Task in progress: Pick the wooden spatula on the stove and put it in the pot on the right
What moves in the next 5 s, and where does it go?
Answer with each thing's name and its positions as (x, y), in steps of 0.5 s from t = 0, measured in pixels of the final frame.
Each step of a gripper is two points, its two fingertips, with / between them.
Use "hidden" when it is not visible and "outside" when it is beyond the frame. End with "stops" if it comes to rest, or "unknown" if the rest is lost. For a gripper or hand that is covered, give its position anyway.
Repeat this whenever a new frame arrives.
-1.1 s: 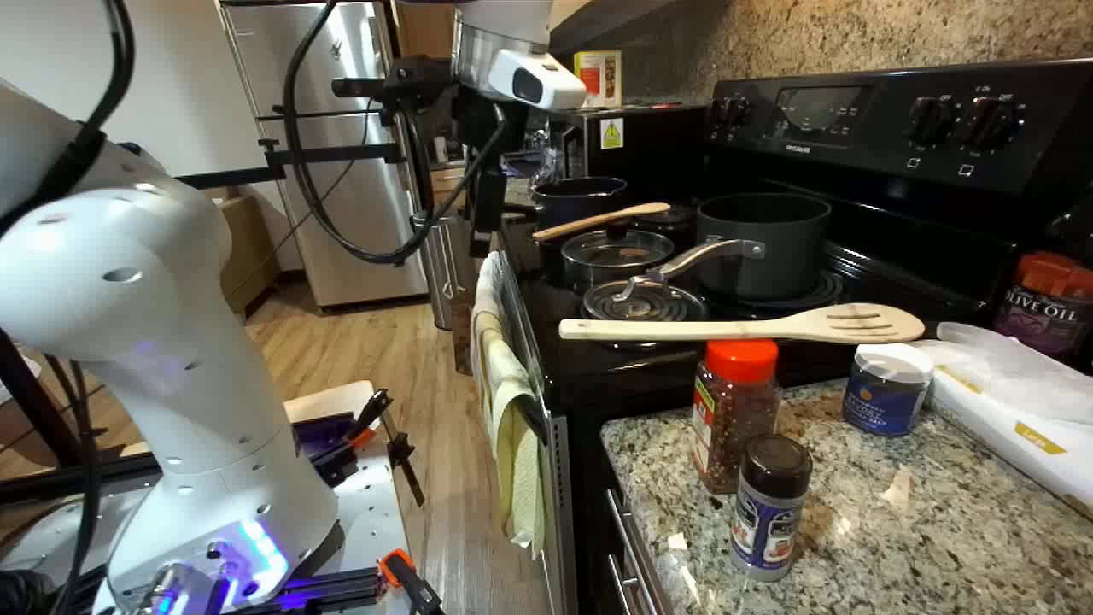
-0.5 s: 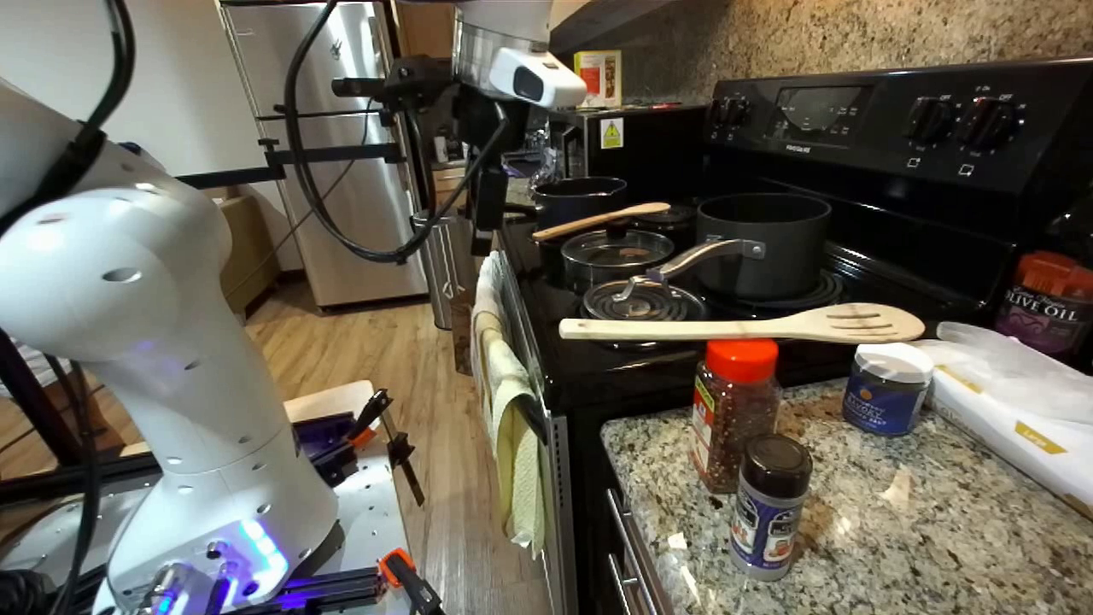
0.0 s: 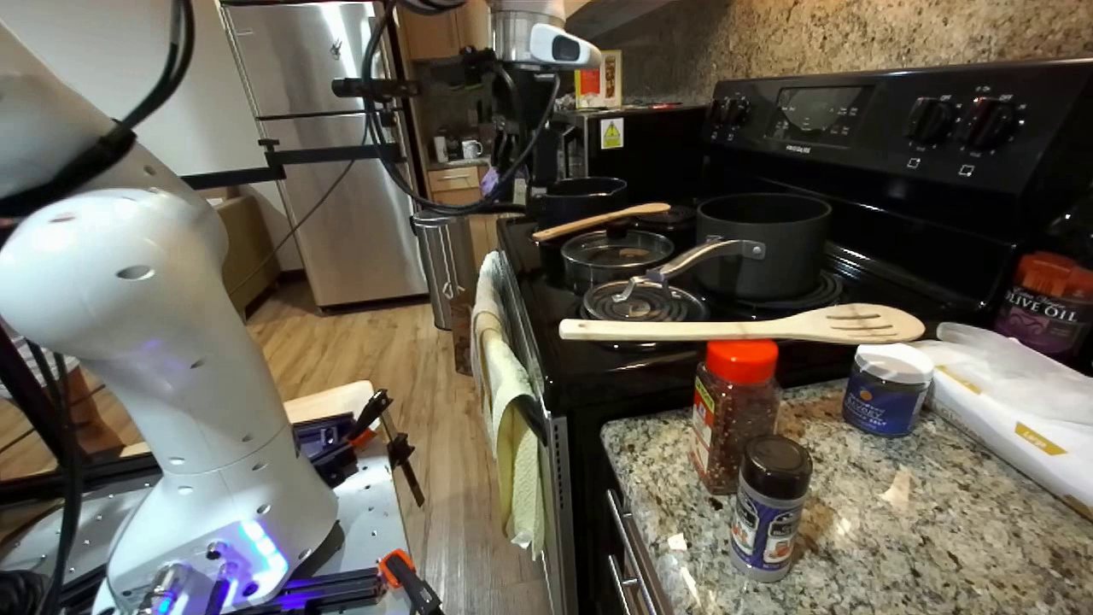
brown wooden spatula: (605, 217) (605, 217) (605, 217) (605, 217) (607, 213) (618, 199) (653, 167) (678, 160) (679, 174) (684, 185) (691, 193)
robot gripper: (519, 208)/(519, 195) (555, 221)/(548, 204) (573, 230)/(563, 213) (564, 233)/(557, 219) (560, 232)/(556, 220) (570, 218)/(566, 208) (596, 189)/(592, 178) (613, 180)/(610, 170) (613, 190)/(609, 179) (617, 193)/(614, 183) (624, 194)/(620, 184)

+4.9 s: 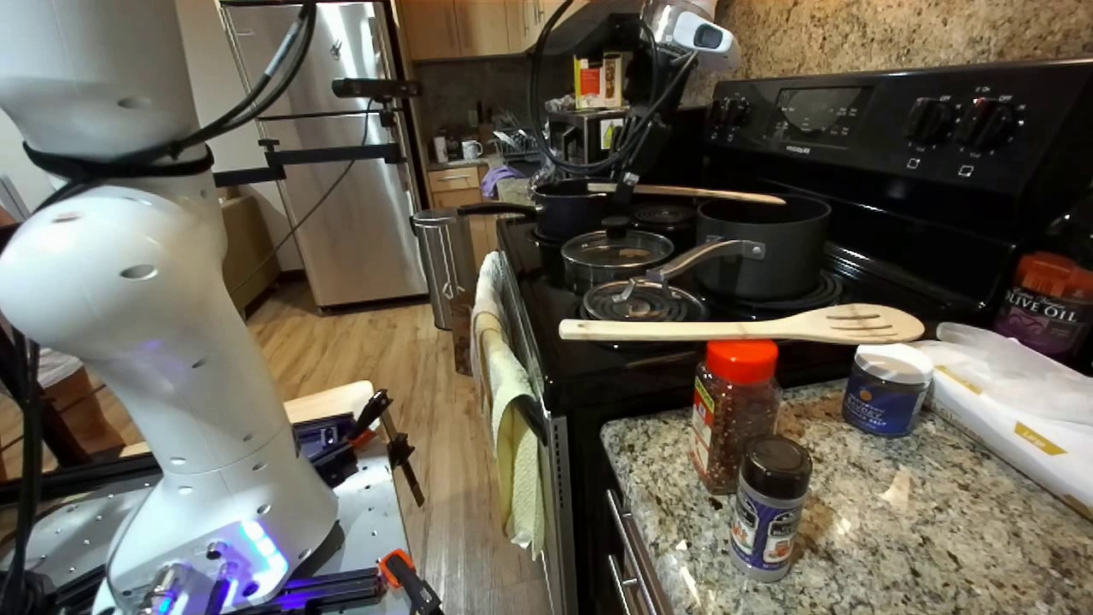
brown wooden spatula: (690, 191) (694, 198) (700, 200) (707, 210) (715, 207) (720, 180) (716, 180) (718, 202) (719, 217) stops
robot gripper: (623, 193)/(620, 183) (626, 196)/(622, 186) (634, 193)/(630, 183) (645, 209)/(642, 198) (652, 207)/(649, 197) (650, 174)/(646, 164) (638, 163)/(633, 153) (647, 178)/(633, 171) (670, 177)/(646, 173) (707, 125)/(680, 125) (679, 76)/(652, 80)

